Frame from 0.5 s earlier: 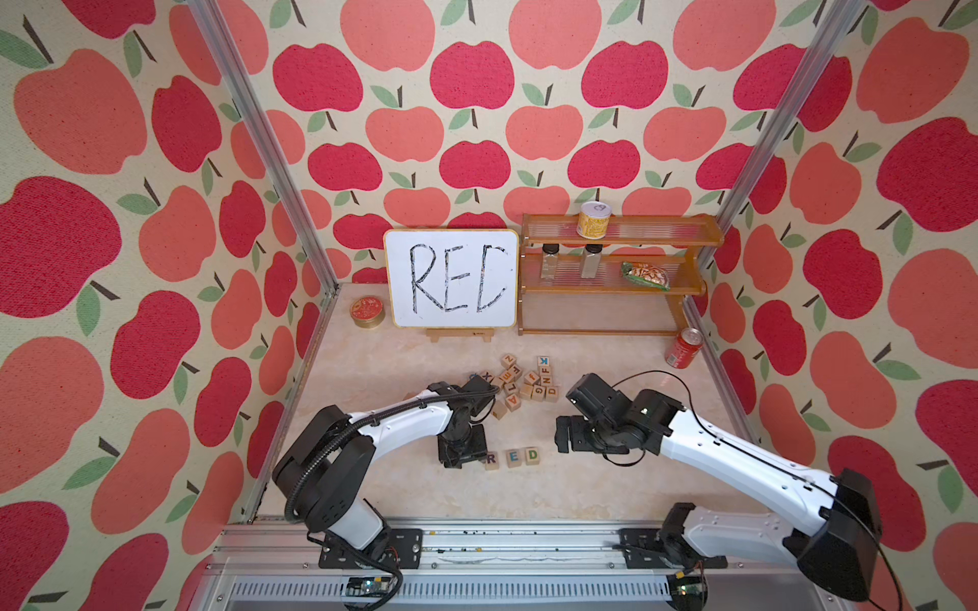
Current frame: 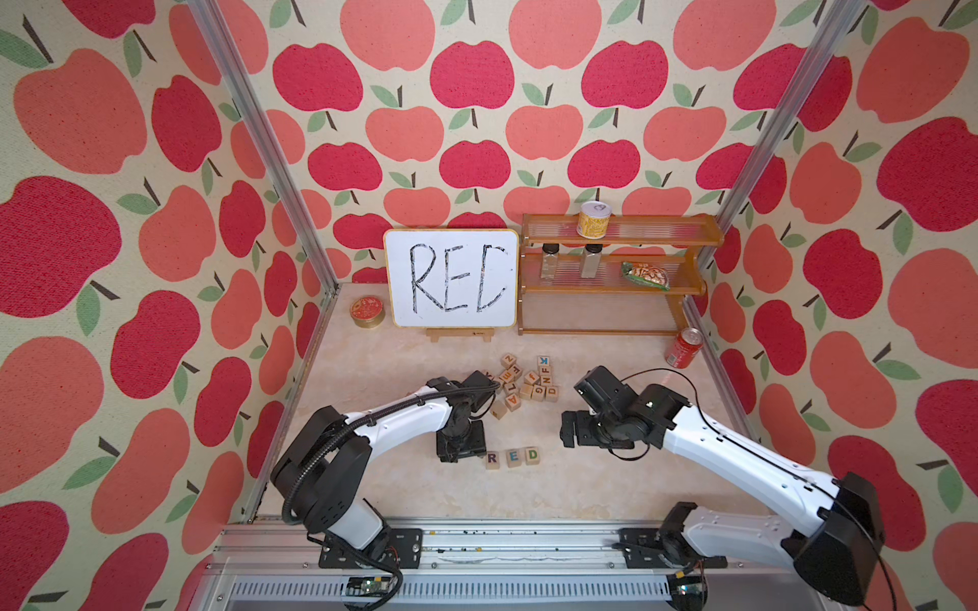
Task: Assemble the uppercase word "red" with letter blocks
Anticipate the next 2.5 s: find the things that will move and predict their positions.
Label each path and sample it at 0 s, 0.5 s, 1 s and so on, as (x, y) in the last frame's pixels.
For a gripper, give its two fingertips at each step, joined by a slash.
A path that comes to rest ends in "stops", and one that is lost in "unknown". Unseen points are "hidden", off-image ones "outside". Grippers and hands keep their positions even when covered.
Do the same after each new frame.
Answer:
robot's left gripper: (458, 460)/(481, 456) (409, 411)/(448, 400) (358, 402)/(397, 387) (337, 400)/(374, 383) (347, 382)/(382, 369) (365, 371)/(400, 367)
robot's right gripper: (561, 434)/(600, 437) (583, 411)/(623, 411) (623, 380)/(664, 383) (637, 373)/(677, 377) (634, 364)/(672, 367) (630, 361)/(668, 363)

